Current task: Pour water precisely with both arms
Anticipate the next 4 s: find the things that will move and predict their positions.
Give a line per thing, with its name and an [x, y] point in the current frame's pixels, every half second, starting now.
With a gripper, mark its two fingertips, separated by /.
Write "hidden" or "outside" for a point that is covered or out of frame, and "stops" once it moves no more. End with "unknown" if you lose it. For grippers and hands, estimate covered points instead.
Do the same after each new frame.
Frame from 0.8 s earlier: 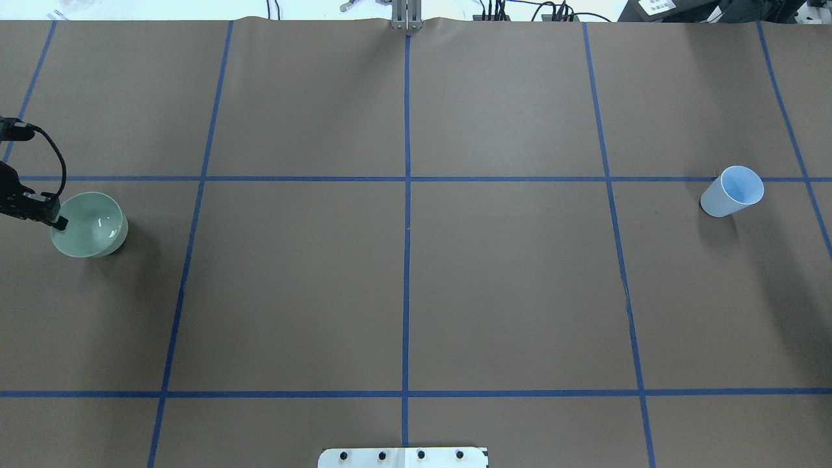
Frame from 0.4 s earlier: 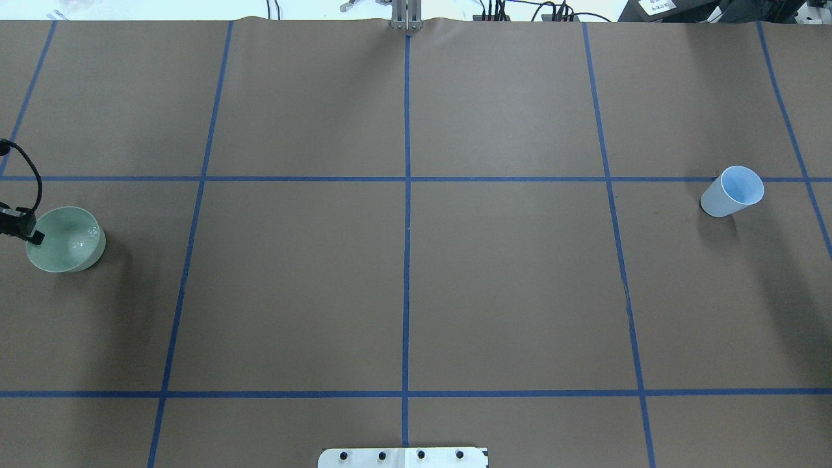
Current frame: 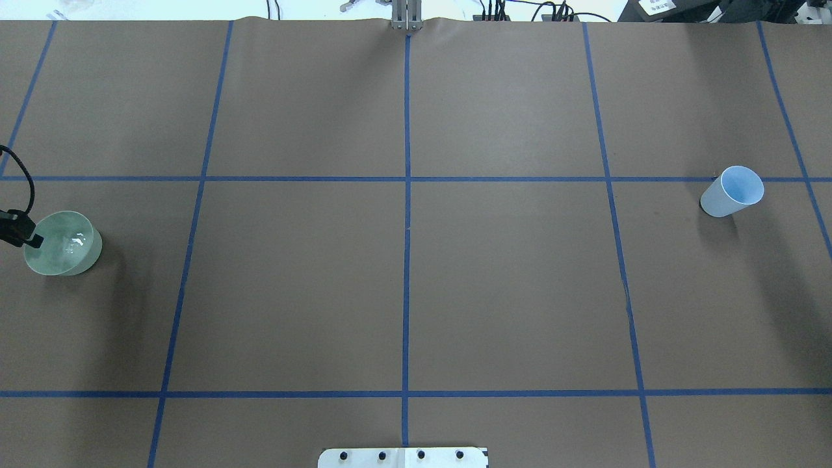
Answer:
robot's left gripper: [15, 240]/[34, 241] outside outside outside outside outside outside outside outside

